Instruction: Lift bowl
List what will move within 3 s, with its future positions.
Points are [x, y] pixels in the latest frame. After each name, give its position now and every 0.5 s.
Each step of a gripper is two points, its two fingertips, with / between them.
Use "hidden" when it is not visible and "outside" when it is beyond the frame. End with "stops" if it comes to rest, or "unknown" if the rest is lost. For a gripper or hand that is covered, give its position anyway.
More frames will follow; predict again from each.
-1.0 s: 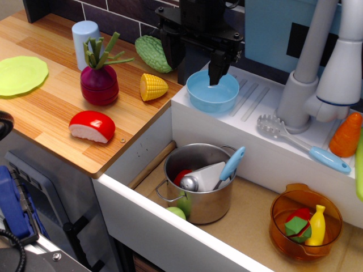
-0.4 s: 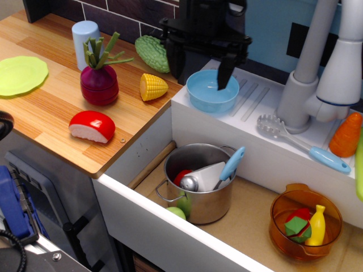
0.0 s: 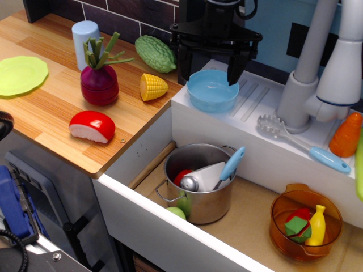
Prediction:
light blue bowl: [213, 91] [213, 91] [213, 91] [213, 92] [214, 92] [219, 95] [224, 67]
black robot gripper: [185, 80]/[231, 85] [183, 91]/[225, 93] [172, 95]/[212, 93] [178, 103]/[207, 99] [185, 110]/[202, 104] [191, 107]/[202, 100] [194, 76]/[208, 68]

